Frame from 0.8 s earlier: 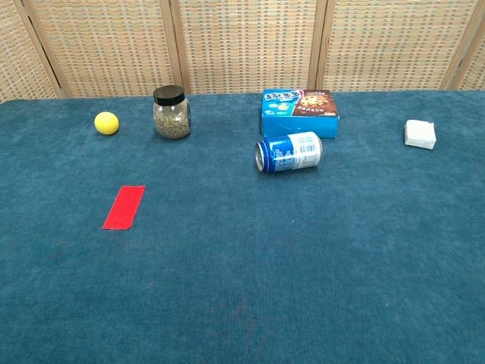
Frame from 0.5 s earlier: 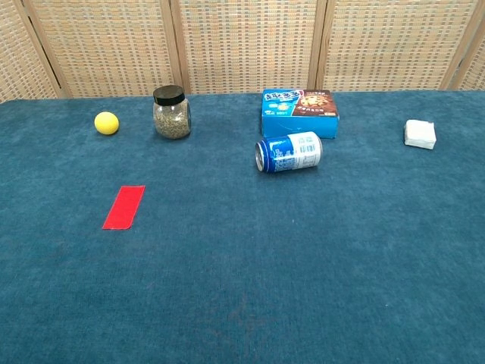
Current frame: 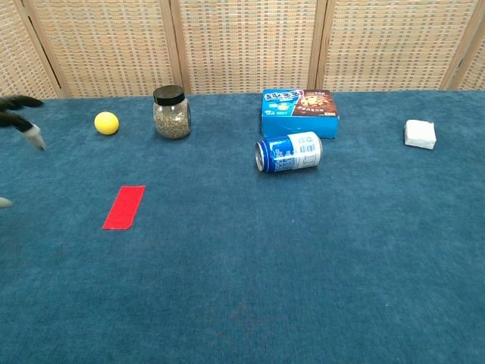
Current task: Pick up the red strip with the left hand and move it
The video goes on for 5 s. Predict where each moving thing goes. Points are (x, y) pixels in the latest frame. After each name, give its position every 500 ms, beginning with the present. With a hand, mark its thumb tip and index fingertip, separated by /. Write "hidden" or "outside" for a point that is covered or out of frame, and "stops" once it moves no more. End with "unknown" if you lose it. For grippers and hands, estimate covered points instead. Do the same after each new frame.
red strip: (124, 207) (124, 207) (124, 207) (124, 207) (124, 207) (124, 207) (124, 207) (125, 207) (126, 206) (127, 204) (130, 197)
left robot hand: (10, 203)/(43, 149) (54, 216)/(77, 175) (92, 227)/(107, 197) (110, 230)/(123, 201) (112, 230)/(122, 202) (103, 226)/(115, 201) (98, 225)/(111, 201) (106, 229)/(117, 207) (110, 223)/(117, 210) (113, 218)/(114, 213) (122, 197)/(122, 192)

